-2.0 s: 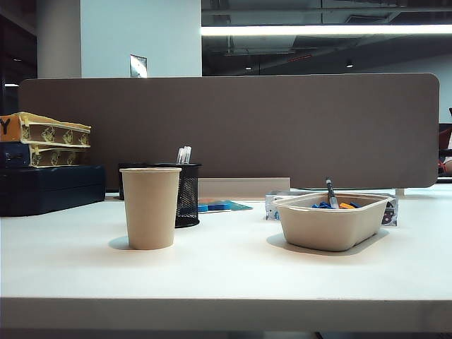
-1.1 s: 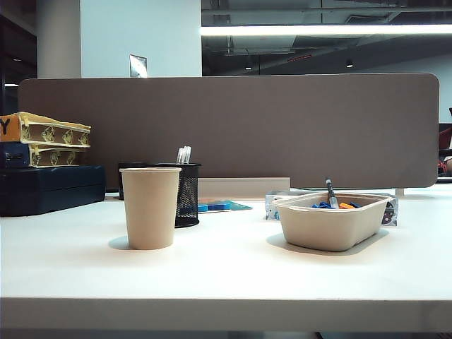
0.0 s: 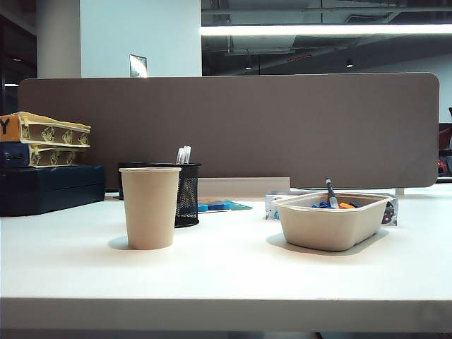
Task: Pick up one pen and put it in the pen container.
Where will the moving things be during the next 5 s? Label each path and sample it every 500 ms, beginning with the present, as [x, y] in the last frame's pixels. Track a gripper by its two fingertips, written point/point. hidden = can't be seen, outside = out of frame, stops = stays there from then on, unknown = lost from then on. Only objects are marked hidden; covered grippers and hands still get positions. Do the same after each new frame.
robot's left gripper: outside outside outside [34, 27]/[41, 20] [72, 17]/[78, 9] [96, 51]/[102, 42] [145, 51]/[151, 43] [161, 85]/[167, 78] [178, 95]/[183, 87] [219, 99]/[225, 91] [229, 109]/[235, 100]
robot's right gripper: outside outside outside outside [443, 4]/outside [418, 45]/[431, 52] [398, 58]/[410, 64] [378, 83]/[389, 89] [359, 89]/[369, 96] [348, 115]/[358, 122] [339, 122]/[348, 132]

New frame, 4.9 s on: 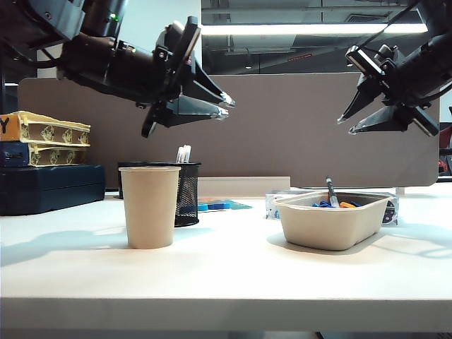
black pen with clear cap: [333, 197] [333, 197] [333, 197] [333, 197] [333, 197] [332, 197] [332, 198] [319, 169] [309, 138] [292, 108] [268, 74]
robot's left gripper: [228, 112]/[233, 103] [233, 105]/[238, 97] [236, 127]/[242, 118] [238, 131]/[244, 123] [256, 129]/[262, 121] [256, 130]/[262, 122] [256, 130]/[262, 122] [256, 131]/[262, 123] [265, 122]/[270, 113] [269, 91]/[273, 79] [270, 80]/[275, 65]
robot's right gripper: [341, 122]/[350, 131] [327, 135]/[336, 144] [326, 156]/[336, 165] [327, 168]/[337, 176] [326, 175]/[337, 184] [318, 178]/[328, 187] [321, 189]/[323, 191] [309, 161]/[311, 162] [299, 131]/[300, 132] [274, 102]/[275, 104] [252, 67]/[252, 69]

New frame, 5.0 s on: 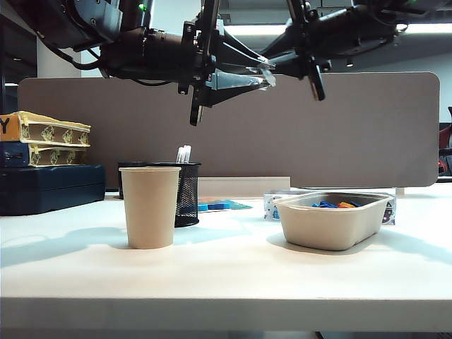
black pen with clear cap: [266, 72] [255, 62] [255, 61] [252, 62] [250, 67] [236, 59] [217, 47] [200, 32] [177, 37] [169, 43] [174, 73]
robot's left gripper: [270, 80]/[275, 65] [270, 73]/[274, 58] [268, 62]/[271, 52] [252, 63]/[255, 54] [252, 61]/[253, 57] [250, 56]/[251, 53] [221, 41]/[222, 38] [213, 18]/[214, 15] [180, 38]/[181, 36] [169, 40]/[171, 39] [177, 70]/[180, 69]
robot's right gripper: [250, 66]/[251, 68] [239, 56]/[240, 58] [237, 54]/[238, 56] [237, 54]/[238, 56] [237, 53]/[238, 56] [265, 37]/[271, 58] outside/[294, 1] outside outside outside outside

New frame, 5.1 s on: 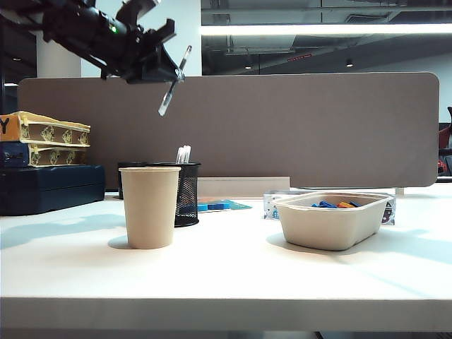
black pen with clear cap: [176, 81] [177, 112] [178, 126] [176, 145] [175, 155] [175, 158] [175, 162] [176, 173] [179, 182] stops
robot's left gripper: [179, 76]/[181, 75] [182, 107]/[184, 106] [182, 121]/[184, 120] [181, 141]/[183, 141] [180, 151]/[182, 150] [178, 162]/[180, 162] [179, 163]/[181, 163] [172, 163]/[186, 159] [168, 121]/[182, 117] [155, 65]/[169, 61] [132, 22]/[140, 19]

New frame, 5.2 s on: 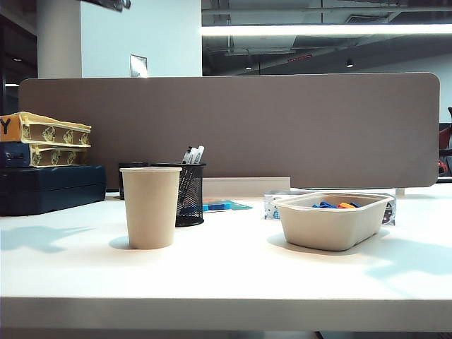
robot's left gripper: [121, 7]/[127, 5] outside outside outside outside outside outside outside outside outside outside

